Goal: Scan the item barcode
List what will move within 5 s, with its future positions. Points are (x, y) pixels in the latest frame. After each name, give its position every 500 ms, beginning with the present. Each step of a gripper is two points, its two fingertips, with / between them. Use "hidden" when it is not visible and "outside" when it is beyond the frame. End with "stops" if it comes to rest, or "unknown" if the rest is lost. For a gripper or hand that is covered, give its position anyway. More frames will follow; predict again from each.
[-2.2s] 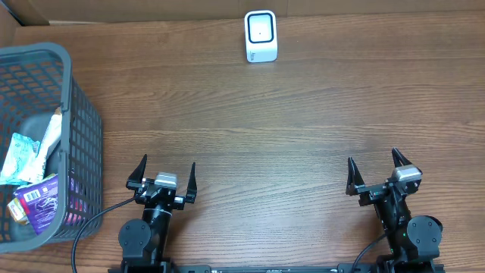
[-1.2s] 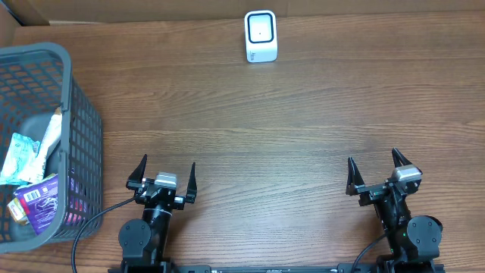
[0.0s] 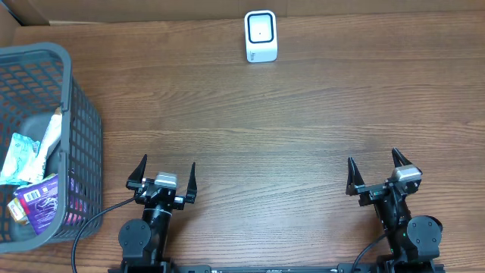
robot's left gripper: (149, 156)/(189, 163) (150, 157)/(190, 163) (152, 156)/(192, 161) (147, 143)/(189, 148) (141, 109)/(185, 112) (124, 80)/(174, 81) (62, 125)/(104, 95) (0, 177)/(20, 133) (23, 193)/(35, 157) (56, 209)/(68, 171) (62, 194)/(65, 184)
robot's right gripper: (350, 158)/(391, 149) (350, 158)/(391, 149) (347, 158)/(387, 149) (351, 159)/(392, 149) (350, 142)/(393, 130) (340, 113)/(379, 105) (327, 120)/(360, 113) (327, 123)/(360, 116) (327, 124)/(360, 118) stops

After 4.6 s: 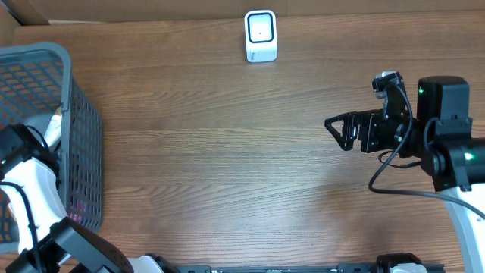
purple packet: (50, 201) (50, 201) (50, 201) (46, 197) (33, 181) (79, 144) (173, 115) (260, 154) stops
robot's left gripper: (60, 211)/(71, 173) (62, 195)/(66, 183) (61, 201)/(68, 178) (64, 191)/(64, 191) (12, 165)/(12, 165) (13, 109)/(13, 109) (171, 91)/(171, 91) (240, 128)/(248, 127) (154, 94)/(199, 80) (8, 142)/(41, 97) (12, 204)/(24, 161)

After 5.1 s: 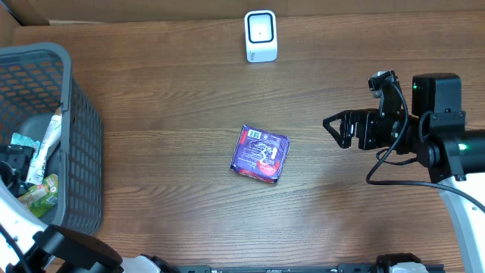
green and yellow pouch: (34, 199) (34, 199) (34, 199) hidden (28, 150) (73, 94) (199, 88) (218, 131) (219, 137) stops
robot's left gripper: (19, 204)/(29, 164) (39, 214)/(48, 176) (50, 213)/(57, 182) (56, 198)/(57, 196) (24, 155)/(25, 153) (68, 72)/(71, 70) (202, 109)/(204, 109) (215, 144)/(222, 144) (204, 144)/(226, 143) (155, 75)/(185, 66) (11, 139)/(42, 101)

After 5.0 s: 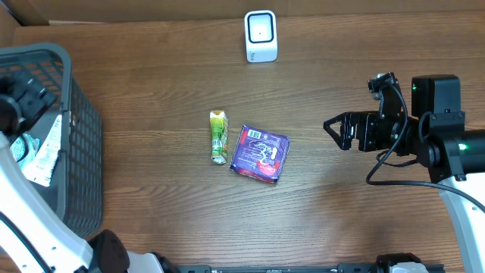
purple packet: (260, 154) (260, 154) (260, 154) (260, 154) (260, 154) (260, 154) (260, 154) (260, 154) (260, 154) (274, 152) (286, 159)
green and yellow pouch: (219, 137) (219, 137) (219, 137) (219, 137) (219, 137) (219, 137) (219, 137) (219, 137) (219, 137) (243, 133) (259, 134)
white tube with gold cap: (49, 151) (49, 151) (49, 151) (50, 150) (52, 147) (48, 137) (23, 95) (162, 105) (199, 136) (226, 140) (232, 141)
robot's left gripper: (11, 139)/(42, 101) (12, 170)/(29, 135) (18, 136)/(53, 114) (43, 144)/(79, 133) (62, 140)/(66, 139) (63, 145)/(64, 145) (18, 66)/(19, 65) (167, 86)/(168, 86) (201, 124)/(201, 124) (227, 126)/(235, 125) (203, 89)/(240, 87)

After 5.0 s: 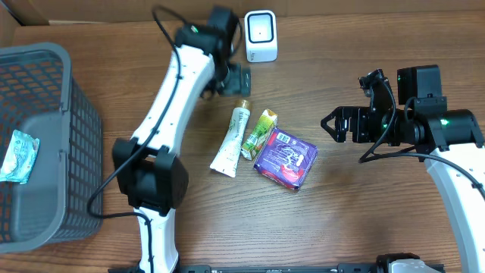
teal packet: (19, 157) (19, 157) (19, 157) (19, 157) (19, 157) (22, 156) (26, 155) (36, 153) (46, 152) (103, 135) (160, 119)
robot's left gripper: (203, 89)/(240, 87) (90, 48)/(137, 32) (8, 129)/(46, 94) outside (3, 153)/(42, 131) (2, 152)/(44, 141) (21, 160)/(57, 152) (41, 162)/(57, 157) (54, 155)/(55, 154) outside (161, 64)/(162, 64)

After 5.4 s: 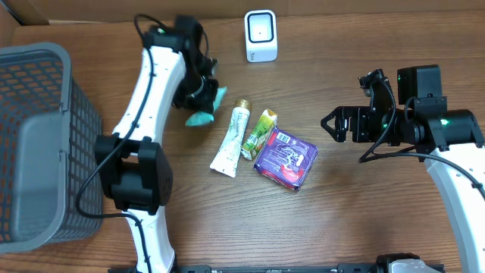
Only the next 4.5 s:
purple packet: (286, 159) (288, 159) (289, 159) (289, 159) (289, 159) (292, 155) (297, 148) (303, 140) stops
teal packet: (205, 106) (210, 125) (213, 130) stops
robot's left gripper: (206, 110)/(206, 110) (215, 130)/(225, 131) (212, 130)/(245, 134) (180, 67)/(223, 70) stops
robot's right gripper: (322, 125)/(355, 124) (322, 124)/(354, 123) (321, 124)/(352, 123) (315, 138)/(343, 144) (303, 172)/(326, 179) (290, 177)/(311, 178) (305, 164)/(331, 164) (323, 116)/(355, 118) (327, 122)/(352, 127) (317, 138)/(334, 142)

